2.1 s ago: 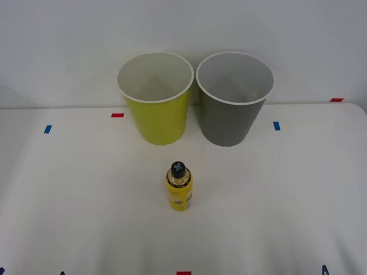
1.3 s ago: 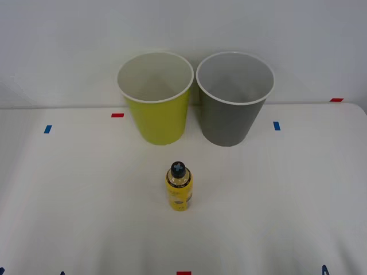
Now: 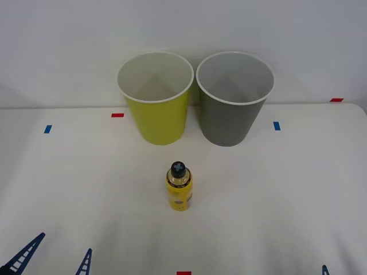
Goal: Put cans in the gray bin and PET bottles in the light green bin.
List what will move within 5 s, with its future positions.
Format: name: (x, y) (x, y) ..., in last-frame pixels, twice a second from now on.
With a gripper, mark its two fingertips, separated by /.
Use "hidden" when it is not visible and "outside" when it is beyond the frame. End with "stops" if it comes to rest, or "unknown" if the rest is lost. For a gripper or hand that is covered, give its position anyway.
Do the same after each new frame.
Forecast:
yellow PET bottle with black cap: (179, 187) (179, 187) (179, 187) (179, 187) (179, 187) (179, 187) (179, 187) (183, 188) (180, 188) (151, 174) (108, 144)
robot's left gripper: (89, 251)/(46, 236) (132, 226)/(97, 206) (166, 223)/(135, 197) (182, 212)/(153, 185) (197, 193)/(167, 169) (205, 185)/(174, 163) (208, 187)/(177, 165) (199, 178)/(188, 171) (196, 178)/(189, 173) (169, 167)/(161, 161) (119, 137)/(111, 132)

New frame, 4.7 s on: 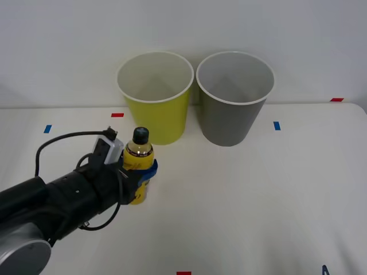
yellow PET bottle with black cap: (138, 168) (94, 131) (110, 88) (130, 44) (151, 11) (150, 8) (150, 13) (157, 64) (162, 110) stops
robot's left gripper: (151, 158)/(144, 152) (110, 122)/(102, 117) (112, 74)/(103, 71) (147, 34)/(138, 30) outside outside outside outside outside (130, 72)/(89, 60) (116, 121)/(76, 116)

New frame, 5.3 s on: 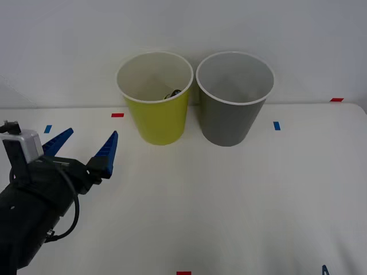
robot's left gripper: (114, 134)/(73, 131) (115, 164)/(76, 161) (113, 204)/(75, 201) (113, 232)/(71, 226) (97, 241)/(54, 235) (88, 255)/(41, 248) (89, 263)/(41, 258) stops

